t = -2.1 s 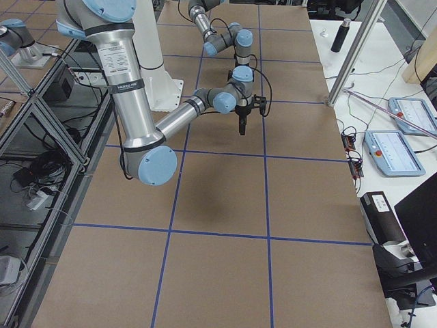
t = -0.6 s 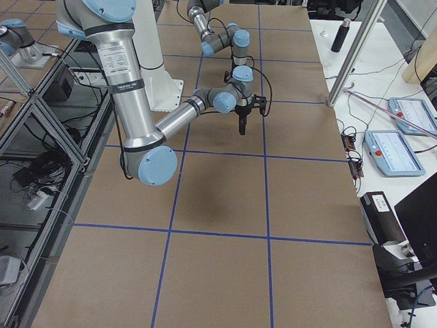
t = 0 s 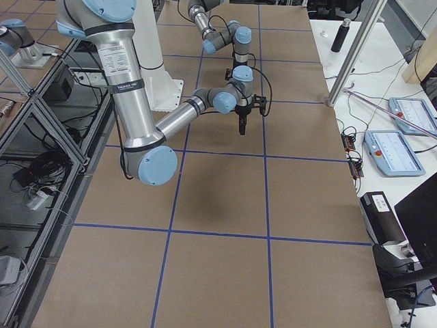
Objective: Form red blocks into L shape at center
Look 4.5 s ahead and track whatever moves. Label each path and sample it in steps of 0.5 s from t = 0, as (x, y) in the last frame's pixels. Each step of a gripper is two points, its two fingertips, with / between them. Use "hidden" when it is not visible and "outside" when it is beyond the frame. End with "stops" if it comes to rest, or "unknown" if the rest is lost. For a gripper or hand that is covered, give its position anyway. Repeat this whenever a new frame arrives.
robot's left gripper: (230, 85)/(244, 86) (231, 75)/(246, 76) (233, 50)/(245, 54) (240, 24)/(249, 30) (248, 5)/(253, 10) outside/(252, 1) stops
robot's right gripper: (244, 120)/(243, 134) (244, 120)/(243, 133) (250, 119)/(249, 133) (255, 136)/(254, 153) (250, 160)/(252, 180) (250, 184)/(254, 206) (260, 187)/(265, 210) stops

